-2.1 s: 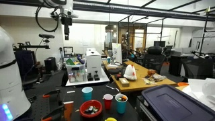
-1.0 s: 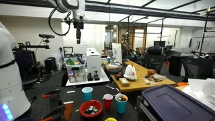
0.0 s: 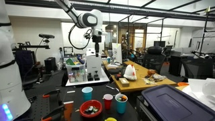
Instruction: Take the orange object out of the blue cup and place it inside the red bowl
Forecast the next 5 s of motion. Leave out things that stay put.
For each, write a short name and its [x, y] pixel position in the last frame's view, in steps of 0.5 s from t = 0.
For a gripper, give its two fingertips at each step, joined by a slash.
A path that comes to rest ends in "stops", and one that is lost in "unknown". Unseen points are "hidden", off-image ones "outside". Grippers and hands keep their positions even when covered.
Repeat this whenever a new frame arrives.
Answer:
gripper: [97, 57]/[97, 54] [106, 63]/[106, 60] [109, 72]/[110, 69] [111, 80]/[110, 76] [113, 90]/[109, 85] [121, 90]/[113, 86] [129, 88]/[120, 85] [130, 92]/[120, 87] [128, 95]/[118, 89] [130, 95]/[120, 90] [134, 97]/[123, 92]

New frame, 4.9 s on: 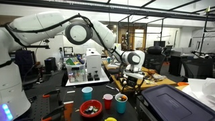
small orange toy: [124, 98] [124, 98] [124, 98] [124, 98] [122, 95] [115, 95] [113, 94] [114, 91] stops
blue plastic cup filled with small items: [121, 103] [121, 103] [121, 103] [121, 103] [121, 101] [117, 100] [115, 97] stops
gripper: [134, 97]/[123, 92] [134, 96]/[124, 92] [133, 97]/[123, 92] [132, 99]/[122, 94] [127, 97]/[117, 93] [121, 90]/[112, 87] [123, 82]/[113, 80] [117, 77]/[109, 75] [113, 78]/[107, 74] [112, 83]/[109, 79] [115, 80]/[115, 76]

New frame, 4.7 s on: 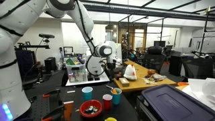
gripper: [113, 82]/[112, 78] [116, 80]/[117, 76] [116, 79]/[118, 76] [116, 79]/[118, 76] [116, 82]/[118, 78] [118, 85]/[120, 82] [117, 89]/[121, 86] [115, 91]/[119, 88] [116, 94]/[121, 91] stops

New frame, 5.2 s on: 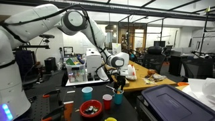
small orange toy: [118, 92] [118, 92] [118, 92] [118, 91] [118, 91] [116, 87] [111, 91] [103, 95] [93, 96] [88, 99] [87, 105]
gripper: [117, 93]/[122, 90] [116, 93]/[121, 90] [116, 93]/[119, 91] [116, 92]/[118, 91] [116, 91]/[118, 90] [115, 88]/[117, 86] [112, 92]/[113, 91] [105, 98]/[104, 96] [95, 98]/[94, 95] [89, 94]/[87, 89] [96, 91]/[93, 84]

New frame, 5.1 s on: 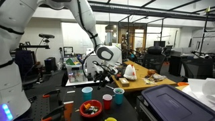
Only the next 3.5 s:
gripper: [98, 90]/[95, 83] [105, 83]/[102, 77] [112, 75]/[108, 70] [114, 71]/[110, 67] [114, 65]/[111, 63] [113, 58]/[110, 57] [115, 53]/[111, 54] [117, 52]/[114, 53]

